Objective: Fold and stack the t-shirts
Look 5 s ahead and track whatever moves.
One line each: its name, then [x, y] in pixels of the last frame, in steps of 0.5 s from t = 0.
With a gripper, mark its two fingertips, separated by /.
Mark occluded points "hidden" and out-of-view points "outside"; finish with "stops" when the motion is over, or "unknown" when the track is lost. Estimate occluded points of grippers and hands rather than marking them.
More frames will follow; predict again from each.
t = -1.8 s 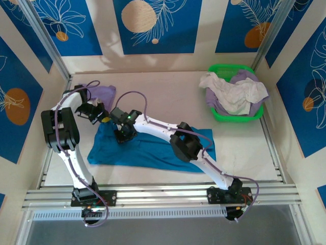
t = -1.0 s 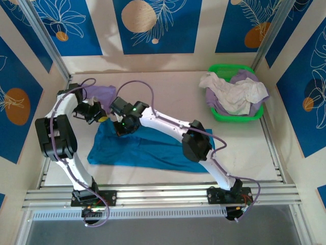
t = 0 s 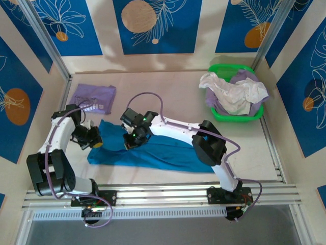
teal t-shirt: [153, 146] [153, 148] [153, 148] [155, 147] [160, 145] [173, 138] [176, 137] [179, 135] [177, 133] [176, 133] [171, 134]
robot's left gripper: [101, 145]/[101, 145] [99, 154]/[103, 151] [101, 144]/[106, 141] [116, 146]/[120, 144] [127, 142]/[131, 139] [138, 120]/[141, 118] [135, 127]/[140, 124] [141, 125]/[145, 122] [143, 107]/[147, 105] [139, 99]/[143, 96] [133, 107]/[137, 104]
robot's right gripper: [129, 148]/[129, 148] [130, 155]/[135, 154] [155, 143]/[161, 143] [176, 140]/[181, 141] [187, 143]/[192, 145] [191, 142]/[197, 144] [186, 145]/[193, 147] [178, 155]/[186, 157] [160, 151]/[167, 152] [162, 153]/[170, 154] [136, 156]/[144, 156]

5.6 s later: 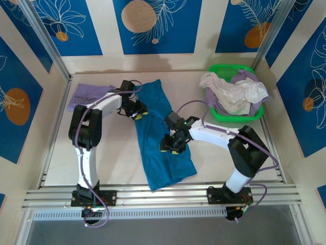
teal t-shirt: [162, 135] [163, 130] [163, 125] [163, 125] [163, 125] [163, 125] [163, 123] [162, 120] [162, 115] [161, 109] [161, 107]
robot's left gripper: [142, 117]/[146, 114] [149, 108]/[154, 105] [143, 105]/[149, 102] [141, 151]/[148, 150] [136, 168]/[143, 167] [144, 169]/[150, 167] [149, 170]/[149, 169] [149, 163]/[149, 163] [148, 133]/[148, 133] [144, 117]/[144, 117] [144, 110]/[144, 110]
robot's right gripper: [163, 150]/[171, 152] [170, 148]/[178, 151] [172, 149]/[180, 152] [187, 158]/[196, 160] [187, 160]/[195, 161] [187, 162]/[191, 163] [188, 165]/[188, 165] [186, 159]/[186, 159] [182, 132]/[182, 133] [178, 113]/[179, 113] [179, 104]/[179, 104]

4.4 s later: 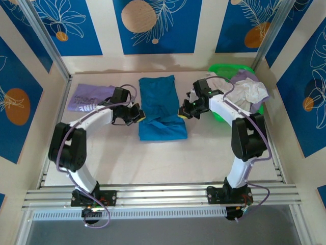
teal t-shirt: [161, 109] [161, 107] [161, 106] [161, 106] [161, 104] [162, 102] [162, 103] [162, 115] [163, 124] stops
robot's left gripper: [144, 118]/[144, 118] [144, 110]/[144, 110] [139, 108]/[142, 104] [143, 105]/[146, 101] [157, 112]/[160, 108] [144, 100]/[148, 96] [148, 121]/[152, 118] [146, 139]/[151, 136] [148, 135]/[154, 133] [151, 141]/[156, 139] [151, 141]/[156, 139]
robot's right gripper: [179, 115]/[179, 116] [178, 105]/[178, 105] [177, 98]/[182, 101] [178, 104]/[183, 107] [170, 102]/[174, 106] [173, 92]/[178, 95] [172, 115]/[177, 117] [172, 139]/[178, 142] [175, 123]/[181, 124] [178, 122]/[179, 122] [183, 119]/[184, 119]

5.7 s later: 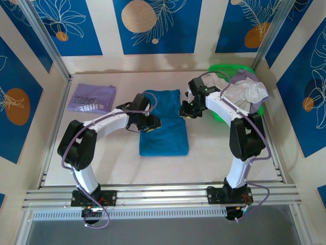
teal t-shirt: [164, 124] [162, 123] [161, 123] [160, 123] [160, 124] [159, 125] [158, 127] stops
robot's left gripper: [154, 129]/[160, 127] [153, 128]/[159, 126] [159, 120]/[164, 117] [156, 126]/[161, 123] [153, 120]/[158, 117] [147, 128]/[153, 126] [146, 108]/[152, 104] [144, 109]/[149, 105] [135, 112]/[141, 109] [128, 157]/[135, 155] [130, 161]/[136, 159]
robot's right gripper: [181, 116]/[185, 116] [179, 127]/[183, 128] [173, 121]/[176, 123] [173, 124]/[176, 126] [169, 124]/[172, 126] [171, 133]/[175, 135] [170, 103]/[174, 105] [170, 103]/[173, 105] [174, 115]/[179, 116] [184, 156]/[190, 157] [179, 158]/[184, 159]

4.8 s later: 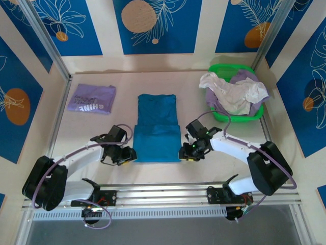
teal t-shirt: [157, 129] [157, 129] [158, 130] [159, 135] [159, 140] [161, 136] [161, 134] [160, 131] [159, 124] [159, 120] [158, 121]
robot's left gripper: [129, 161]/[135, 159] [134, 159]/[138, 157] [137, 157]/[137, 157] [134, 160]/[134, 160] [135, 162]/[135, 162] [142, 144]/[142, 144] [139, 139]/[139, 139] [136, 130]/[136, 130] [139, 111]/[139, 111] [135, 105]/[139, 100] [145, 124]/[150, 120]
robot's right gripper: [181, 158]/[187, 159] [177, 157]/[182, 158] [179, 158]/[179, 158] [180, 163]/[180, 163] [182, 169]/[182, 169] [182, 153]/[183, 153] [185, 149]/[185, 149] [185, 136]/[186, 136] [182, 110]/[183, 111] [178, 102]/[183, 105] [169, 121]/[174, 124]

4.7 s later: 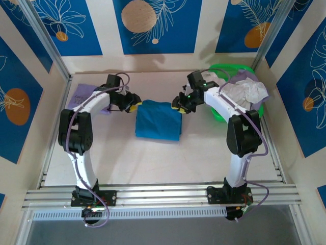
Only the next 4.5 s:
teal t-shirt: [159, 120] [158, 122] [157, 128] [155, 133] [155, 135] [155, 135] [155, 135] [156, 135] stops
robot's left gripper: [137, 108]/[142, 104] [145, 129]/[150, 125] [139, 140]/[145, 137] [140, 119]/[146, 115] [158, 110]/[162, 108] [171, 115]/[174, 112] [174, 119]/[177, 117] [173, 122]/[176, 120] [171, 122]/[175, 120] [145, 113]/[152, 110]
robot's right gripper: [173, 108]/[178, 110] [168, 127]/[173, 130] [171, 139]/[176, 141] [174, 118]/[181, 120] [178, 121]/[184, 124] [178, 123]/[179, 124] [179, 123]/[179, 123] [179, 118]/[179, 118] [178, 118]/[178, 118] [177, 120]/[177, 120]

